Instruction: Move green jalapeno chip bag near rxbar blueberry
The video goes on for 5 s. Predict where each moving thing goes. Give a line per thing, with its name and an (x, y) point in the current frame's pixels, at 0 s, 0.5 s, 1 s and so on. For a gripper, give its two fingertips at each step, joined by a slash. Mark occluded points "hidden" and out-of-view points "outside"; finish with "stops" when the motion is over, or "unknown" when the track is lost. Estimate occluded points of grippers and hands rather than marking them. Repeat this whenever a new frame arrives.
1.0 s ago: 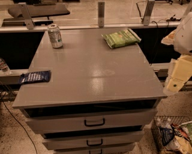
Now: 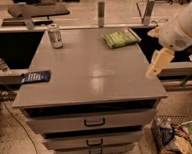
green jalapeno chip bag: (121, 38) (121, 38) (121, 38) (121, 38) (121, 38) (121, 38) (121, 38) (121, 38) (120, 37) (114, 37) (110, 35)
robot gripper with yellow fingers: (149, 76)/(148, 33) (134, 62)/(138, 26) (131, 58)/(135, 25) (128, 56)/(134, 23) (123, 53)/(133, 22) (115, 50)/(128, 23) (109, 49)/(125, 26) (109, 46)/(121, 32) (112, 42)/(117, 36) (108, 42)/(113, 36) (106, 39)/(110, 33)

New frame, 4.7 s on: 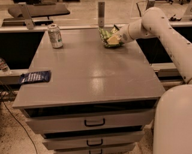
green jalapeno chip bag: (111, 37) (109, 35) (107, 32) (94, 40) (81, 49) (71, 57) (65, 62) (61, 66) stops
robot gripper with yellow fingers: (107, 41)/(111, 36) (106, 37)/(109, 32) (104, 33)/(107, 27) (93, 42)/(95, 35) (82, 50)/(83, 43) (73, 58)/(74, 50) (68, 64)/(68, 56) (66, 70)/(64, 59) (70, 77)/(62, 57) (76, 81)/(63, 50) (86, 69)/(74, 34)

